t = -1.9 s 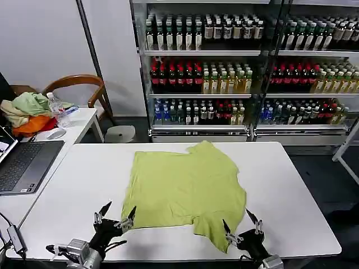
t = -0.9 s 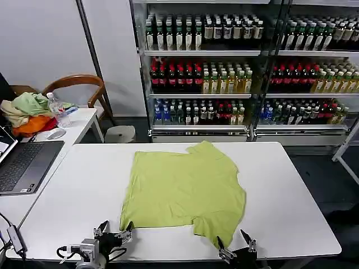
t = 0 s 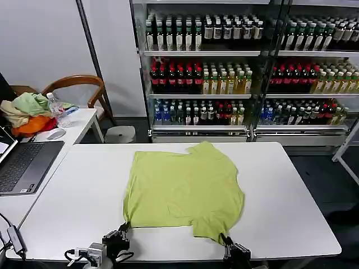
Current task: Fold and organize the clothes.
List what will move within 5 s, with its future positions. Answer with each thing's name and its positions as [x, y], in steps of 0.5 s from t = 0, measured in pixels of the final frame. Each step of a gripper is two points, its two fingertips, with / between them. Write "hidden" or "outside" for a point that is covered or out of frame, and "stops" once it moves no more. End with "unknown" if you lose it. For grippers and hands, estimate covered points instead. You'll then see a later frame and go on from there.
lime green T-shirt: [185, 191] [184, 195] [183, 200] [182, 199] [182, 193] [182, 190] [182, 188] [182, 187] [182, 187] [182, 187] [182, 190]
robot's left gripper: [129, 227]/[130, 227] [124, 226]/[125, 226] [117, 229]/[118, 229] [111, 223]/[112, 223] [116, 207]/[117, 207] [123, 201]/[124, 201] [125, 196]/[126, 196] [118, 193]/[136, 196] [113, 191]/[130, 193] [121, 202]/[123, 202] [121, 208]/[122, 208]
robot's right gripper: [221, 235]/[221, 235] [225, 237]/[225, 237] [225, 238]/[225, 238] [225, 221]/[225, 221] [225, 202]/[225, 202] [226, 196]/[226, 196] [224, 190]/[224, 190] [214, 193]/[231, 186] [220, 193]/[238, 188] [231, 206]/[233, 206] [231, 211]/[231, 211]

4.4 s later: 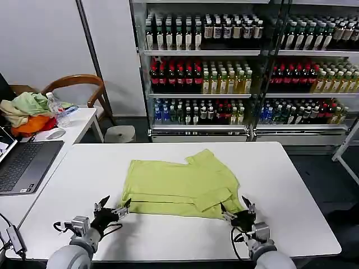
lime green T-shirt: [182, 187] [182, 190] [182, 193] [181, 197] [180, 205] [179, 209] stops
robot's left gripper: [113, 198]/[131, 200] [120, 207]/[121, 208] [124, 211]/[124, 211] [120, 218]/[120, 218] [105, 228]/[125, 234] [104, 219]/[124, 226] [113, 192]/[131, 197] [114, 177]/[131, 181] [115, 177]/[130, 180] [122, 180]/[123, 180] [126, 181]/[127, 182]
robot's right gripper: [221, 207]/[240, 201] [231, 211]/[231, 211] [232, 215]/[232, 215] [231, 228]/[231, 228] [223, 239]/[243, 232] [227, 219]/[248, 213] [219, 178]/[237, 175] [209, 163]/[225, 160] [199, 165]/[214, 162] [203, 165]/[203, 165] [202, 165]/[202, 165]

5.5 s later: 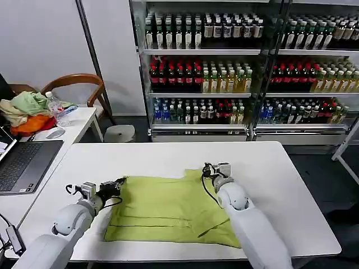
lime green T-shirt: [176, 209] [174, 213] [173, 217] [172, 219] [172, 219] [172, 220] [173, 220] [174, 220] [170, 219] [158, 217] [146, 214]
robot's left gripper: [125, 179]/[126, 179] [124, 183]/[125, 184] [122, 195]/[123, 196] [121, 206]/[122, 206] [110, 205]/[127, 211] [108, 203]/[127, 205] [117, 212]/[117, 212] [120, 216]/[121, 216] [110, 212]/[111, 212] [64, 198]/[65, 198] [99, 189]/[100, 189]
robot's right gripper: [205, 162]/[205, 162] [209, 173]/[209, 173] [211, 188]/[211, 188] [216, 192]/[216, 192] [208, 202]/[227, 197] [210, 208]/[230, 202] [211, 213]/[231, 207] [212, 213]/[232, 207] [215, 211]/[235, 205] [216, 206]/[237, 200] [224, 199]/[246, 193]

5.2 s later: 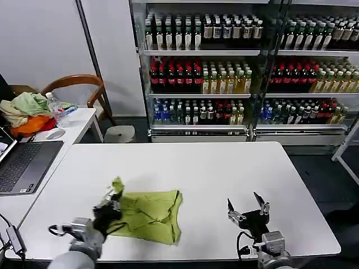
lime green T-shirt: [141, 214] [146, 215] [146, 216] [146, 216] [146, 216] [146, 216] [146, 214] [121, 209] [80, 201] [99, 207] [135, 203]
robot's left gripper: [122, 192]/[123, 192] [155, 198]/[156, 199] [160, 199]/[179, 204] [137, 191]/[156, 195] [115, 201]/[134, 201] [122, 208]/[123, 208] [125, 209]/[126, 209] [99, 196]/[100, 196] [43, 178]/[44, 178] [118, 198]/[119, 198] [152, 190]/[160, 192]
robot's right gripper: [228, 196]/[250, 191] [233, 194]/[255, 189] [233, 194]/[255, 188] [231, 193]/[253, 187] [230, 193]/[252, 187] [230, 193]/[252, 187] [230, 192]/[252, 186] [227, 191]/[249, 185] [224, 189]/[246, 183] [228, 190]/[250, 184] [231, 186]/[253, 181]

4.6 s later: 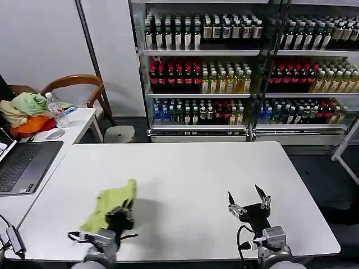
lime green T-shirt: [111, 210] [141, 201] [159, 206] [162, 207] [162, 207] [162, 207] [161, 206] [168, 204] [175, 199] [180, 197] [183, 197]
robot's left gripper: [131, 199]/[133, 200] [151, 187]/[171, 193] [170, 176]/[190, 178] [121, 161]/[141, 164] [88, 159]/[110, 162] [78, 162]/[100, 163] [75, 164]/[97, 165] [76, 165]/[98, 166] [75, 166]/[97, 167] [77, 168]/[98, 169] [78, 168]/[100, 170]
robot's right gripper: [228, 190]/[250, 184] [233, 184]/[255, 179] [236, 178]/[258, 172] [220, 179]/[241, 173] [189, 203]/[207, 199] [185, 211]/[190, 211] [184, 215]/[184, 215] [192, 207]/[192, 207] [199, 190]/[199, 190] [205, 186]/[205, 186] [207, 190]/[207, 190]

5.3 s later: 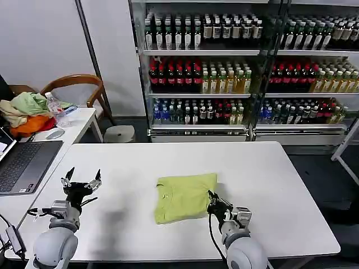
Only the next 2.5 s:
robot's left gripper: [78, 169]/[100, 170] [77, 168]/[99, 169] [81, 166]/[103, 168] [88, 161]/[110, 164] [93, 158]/[114, 162] [96, 156]/[117, 161]
robot's right gripper: [199, 190]/[218, 191] [203, 193]/[222, 193] [224, 169]/[244, 168] [238, 153]/[258, 149] [244, 151]/[264, 147] [241, 151]/[260, 145]

